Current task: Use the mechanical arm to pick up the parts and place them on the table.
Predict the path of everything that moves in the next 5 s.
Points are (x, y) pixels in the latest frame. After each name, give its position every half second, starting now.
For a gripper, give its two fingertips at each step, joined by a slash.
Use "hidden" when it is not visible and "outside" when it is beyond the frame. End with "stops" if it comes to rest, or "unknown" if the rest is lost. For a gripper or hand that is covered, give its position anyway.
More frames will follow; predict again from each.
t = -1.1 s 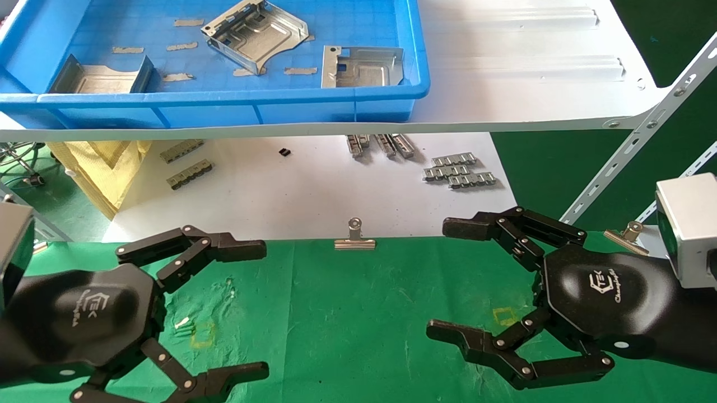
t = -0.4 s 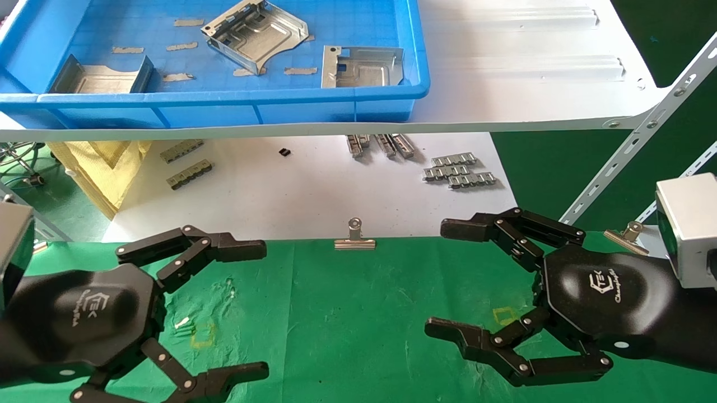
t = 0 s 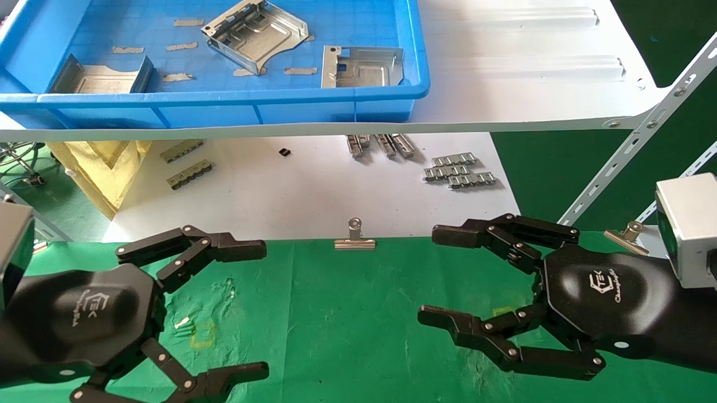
silver sheet-metal bracket: (255, 36) (255, 36) (255, 36) (255, 36) (255, 36) (255, 36) (255, 36) (261, 23) (254, 8) (256, 129) (260, 286)
robot's left gripper: (265, 355)/(262, 255) (265, 355)/(262, 255) (265, 320)/(259, 226) (272, 52)/(238, 6) (272, 4)/outside (261, 16)/outside (255, 15)/outside outside outside outside (273, 206)/(272, 196)
robot's right gripper: (428, 314)/(436, 230) (419, 289)/(424, 248) (418, 272)/(419, 262) (418, 270)/(418, 264) (418, 270)/(418, 264) (418, 272)/(419, 262) (419, 288)/(423, 248) (428, 313)/(435, 231) (434, 325)/(442, 225) stops

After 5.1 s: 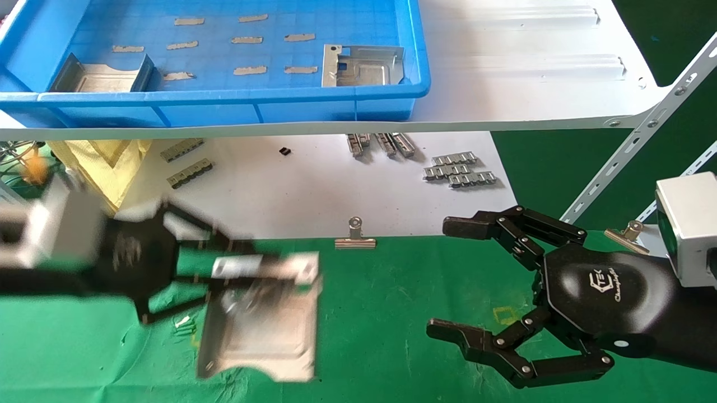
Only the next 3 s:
silver sheet-metal bracket: (261, 317) (231, 329) (207, 338) stops
robot's left gripper: (262, 242)/(262, 233) (223, 304)/(224, 296) (219, 302)/(219, 293) (231, 276)/(227, 256) (233, 282)/(224, 241) (243, 287)/(232, 230) (252, 292)/(242, 226)

